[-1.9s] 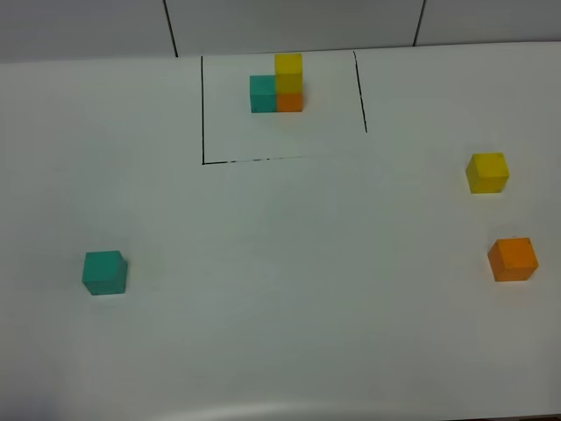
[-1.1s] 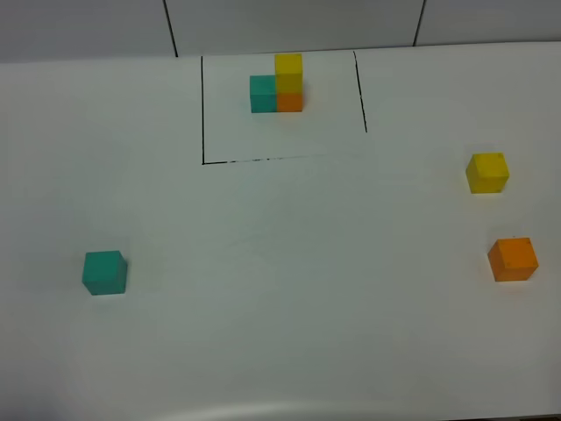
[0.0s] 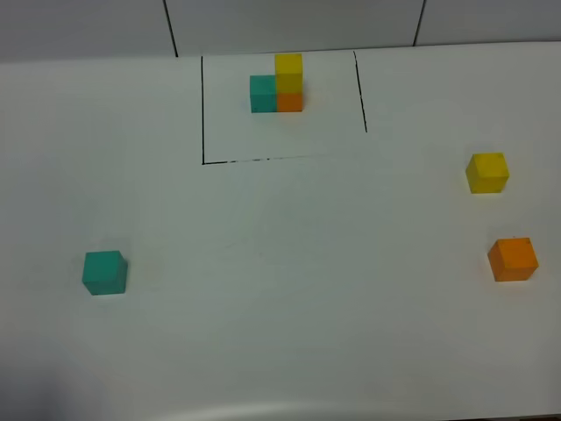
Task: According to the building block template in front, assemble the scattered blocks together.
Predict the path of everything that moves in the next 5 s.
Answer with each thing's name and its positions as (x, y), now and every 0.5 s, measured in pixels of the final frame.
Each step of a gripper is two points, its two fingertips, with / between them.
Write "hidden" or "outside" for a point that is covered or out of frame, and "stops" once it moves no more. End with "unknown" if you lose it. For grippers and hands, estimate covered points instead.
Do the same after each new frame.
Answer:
teal cube: (105, 273) (105, 273) (105, 273) (105, 273) (105, 273) (106, 272) (122, 263) (215, 214) (305, 188) (304, 197) (304, 202)
left gripper: outside (46, 261)/(0, 285) (86, 260)/(8, 273) (111, 260)/(28, 267) (132, 269)/(53, 274) (132, 278)/(77, 280) (138, 268)/(100, 255) (223, 227)/(204, 204) (301, 200)/(303, 177) (301, 208)/(303, 185) (301, 220)/(304, 184)

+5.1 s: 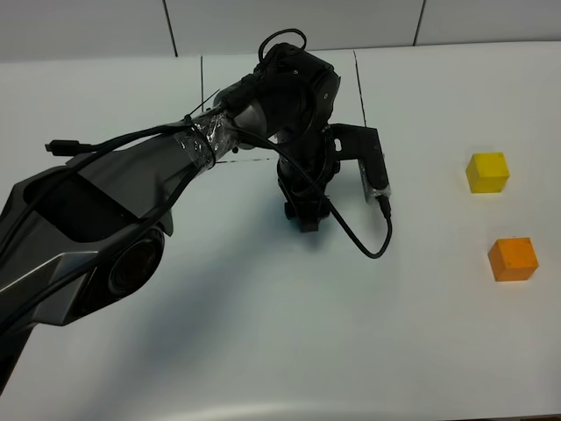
left gripper: (301, 225)/(304, 180) (293, 182)/(281, 144) (253, 147)/(222, 117) (165, 124)/(110, 102) (85, 115)/(14, 104) (45, 183)/(3, 194) outside outside outside outside outside

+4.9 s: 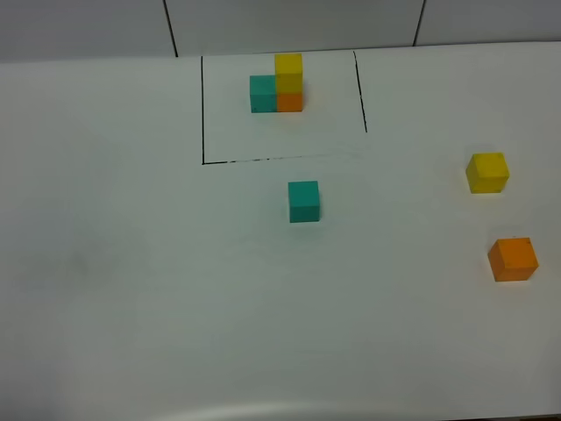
orange cube: (513, 260) (513, 260) (513, 260) (513, 260) (513, 260) (513, 260) (512, 257) (503, 240) (430, 198) (369, 187) (347, 201)
right gripper: outside outside outside outside (558, 246)/(559, 254) (489, 254)/(559, 253) (477, 263)/(546, 256) (484, 248)/(526, 234) (424, 211)/(439, 189) (369, 201)/(370, 176) (350, 215)/(347, 189)

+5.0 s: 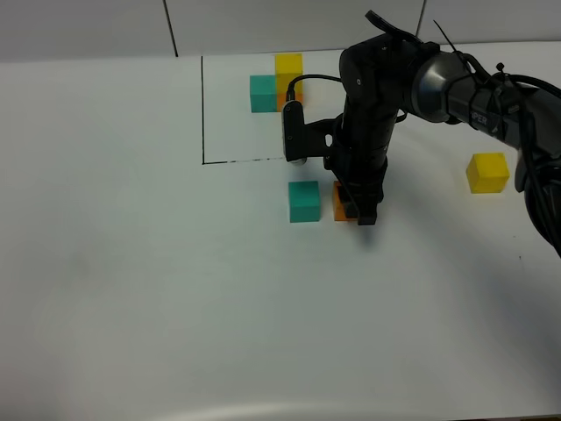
orange cube: (348, 201) (340, 199) (334, 198) stops
yellow cube: (487, 173) (487, 173) (487, 173) (487, 173) (487, 173) (487, 173) (487, 173) (488, 173) (478, 170) (414, 161) (354, 150)
right gripper: (351, 215)/(348, 189) (342, 214)/(340, 188) (336, 213)/(334, 188) (336, 213)/(334, 188) (341, 223)/(341, 175) (396, 175)/(421, 140) (453, 153)/(523, 135) (456, 181)/(517, 165) (467, 181)/(494, 163) (413, 175)/(420, 152) (360, 167)/(354, 140)

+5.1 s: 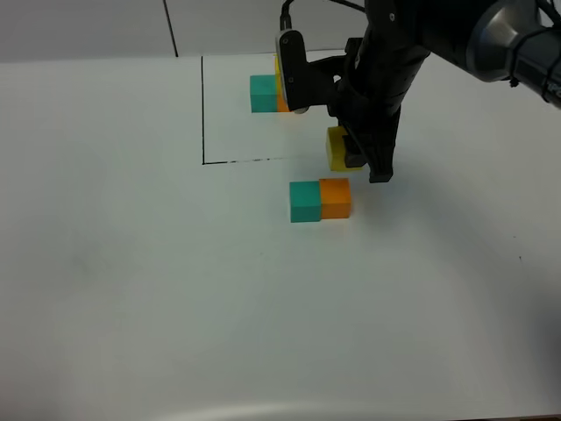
yellow cube: (345, 148) (335, 174) (332, 181) (332, 180) (334, 183) stops
right gripper: (352, 165)/(345, 138) (343, 186)/(338, 162) (340, 193)/(335, 169) (338, 192)/(334, 168) (338, 195)/(337, 171) (338, 195)/(337, 172) (338, 196)/(337, 172) (343, 191)/(342, 151) (394, 195)/(415, 154) (450, 206)/(507, 178) (474, 189)/(550, 171)

